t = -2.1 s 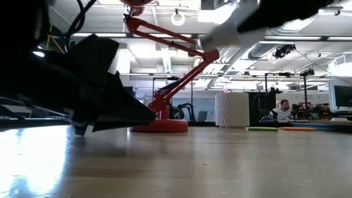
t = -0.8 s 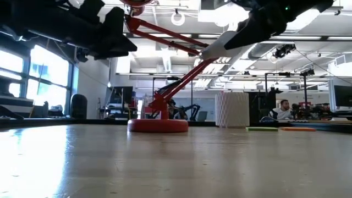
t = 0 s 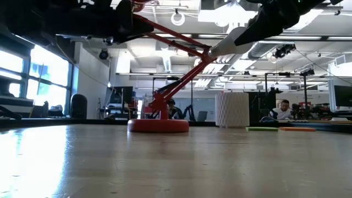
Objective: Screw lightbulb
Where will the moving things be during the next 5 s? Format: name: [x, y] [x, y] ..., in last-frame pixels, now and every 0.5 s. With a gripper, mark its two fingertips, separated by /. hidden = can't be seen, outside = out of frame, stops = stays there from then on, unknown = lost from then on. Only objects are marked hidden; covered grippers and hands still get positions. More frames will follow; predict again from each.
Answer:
red desk lamp: [167, 67] [160, 66] [154, 66] [153, 65] [153, 65] [153, 65] [153, 65] [150, 65] [147, 64] [151, 65] [155, 65]
white lightbulb: [233, 42] [230, 36] [229, 5] hidden hidden hidden hidden hidden hidden hidden hidden
robot's left gripper: [147, 32]/[153, 29] [142, 19]/[146, 14] [120, 20]/[126, 17] outside outside [116, 10]/outside [132, 1]/outside outside outside outside [156, 12]/[154, 7]
robot's right gripper: [235, 43]/[231, 45] [232, 36]/[229, 38] outside outside outside outside outside outside outside outside outside

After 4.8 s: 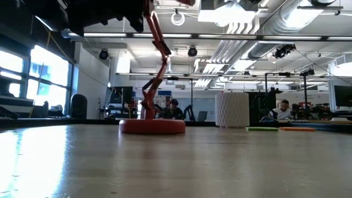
robot's left gripper: outside [145, 14]/[139, 1] [137, 4]/outside outside outside outside outside outside outside outside outside

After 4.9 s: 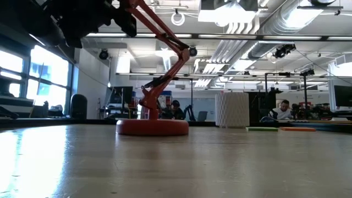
red desk lamp: [154, 66] [155, 67] [158, 67] stops
robot's left gripper: outside [143, 10]/outside [138, 8]/outside [146, 1]/outside [151, 12]/outside [147, 41]/[132, 19] [138, 62]/[130, 42] [135, 23]/[121, 1] [139, 26]/[127, 3] [140, 25]/[128, 3] outside

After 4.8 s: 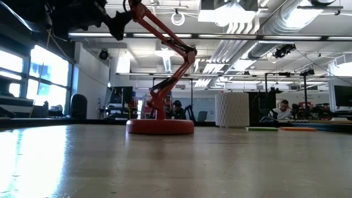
robot's left gripper: [137, 11]/outside outside outside outside outside outside outside outside outside outside outside

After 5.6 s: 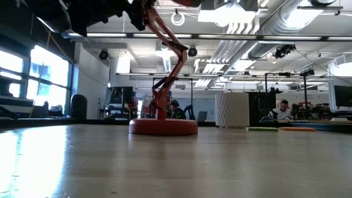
robot's left gripper: outside outside outside outside outside outside outside outside [164, 2]/outside stops
robot's right gripper: outside outside outside outside outside/[182, 5] outside outside/[200, 3] outside/[229, 8] [232, 1]/outside outside outside

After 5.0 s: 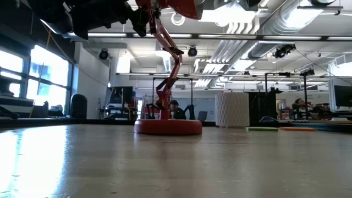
robot's left gripper: [164, 4]/outside [164, 4]/outside [164, 4]/outside [164, 4]/outside outside outside [162, 2]/outside [163, 6]/outside stops
robot's right gripper: outside outside outside outside outside outside/[182, 2] outside/[181, 5] outside outside [193, 2]/outside outside

